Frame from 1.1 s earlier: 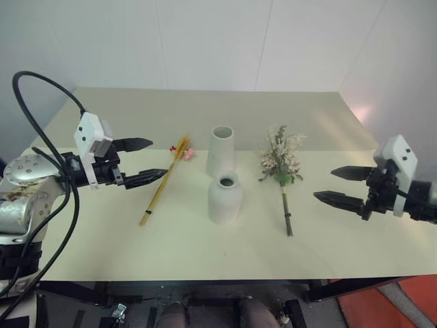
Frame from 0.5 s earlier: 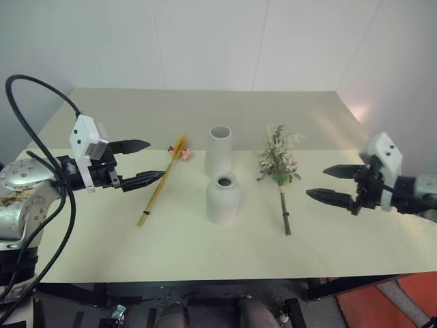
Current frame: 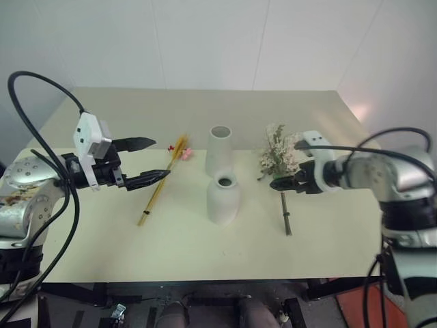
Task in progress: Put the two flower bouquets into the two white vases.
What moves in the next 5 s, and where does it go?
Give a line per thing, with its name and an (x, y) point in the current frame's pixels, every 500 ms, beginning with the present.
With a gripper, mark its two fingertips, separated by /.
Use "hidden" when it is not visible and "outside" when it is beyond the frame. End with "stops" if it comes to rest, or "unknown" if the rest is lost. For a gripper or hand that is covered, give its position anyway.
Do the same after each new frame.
cream and pink flower bouquet: (280, 168) (280, 168) (279, 118) (277, 55) (249, 42) (221, 56) (199, 75) (202, 80) (205, 85) stops
yellow wheat bouquet with red flowers: (164, 175) (164, 175) (164, 175) (164, 175) (164, 175) (164, 175) (164, 175) (164, 175) (164, 175) (165, 175) (159, 168)
left gripper: (156, 142)/(171, 172) (160, 146)/(175, 178) (158, 145)/(173, 176) (156, 143)/(170, 172) (151, 141)/(167, 171) (148, 143)/(164, 172) (143, 143)/(160, 173) (146, 157)/(164, 178) (150, 171)/(168, 183) (155, 180)/(171, 186) (153, 173)/(156, 175)
right gripper: (287, 168)/(270, 184) (285, 176)/(270, 190) (278, 135)/(268, 142) (265, 80)/(261, 84) (237, 66)/(234, 69) (215, 82)/(212, 85) (212, 95)/(193, 102) (249, 122)/(235, 139) (285, 150)/(277, 176) (307, 171)/(305, 205) (315, 180)/(314, 215)

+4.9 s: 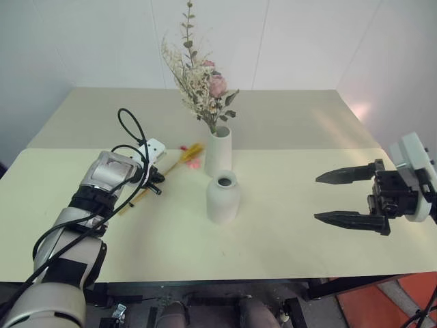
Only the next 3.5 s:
yellow wheat bouquet with red flowers: (167, 173) (124, 146) (171, 83) (214, 54) (245, 60) (263, 75) (272, 94) (257, 138)
left gripper: (161, 176)/(165, 179) (122, 159)/(124, 161) (173, 99)/(175, 102) (219, 68)/(222, 72) (248, 79)/(251, 83) (262, 98)/(264, 101) (257, 122)/(262, 130) (223, 140)/(235, 165)
right gripper: (315, 180)/(314, 215) (315, 182)/(313, 215) (316, 180)/(311, 212) (313, 180)/(306, 210) (312, 183)/(302, 212) (311, 184)/(301, 213) (311, 186)/(300, 215) (310, 190)/(299, 219)

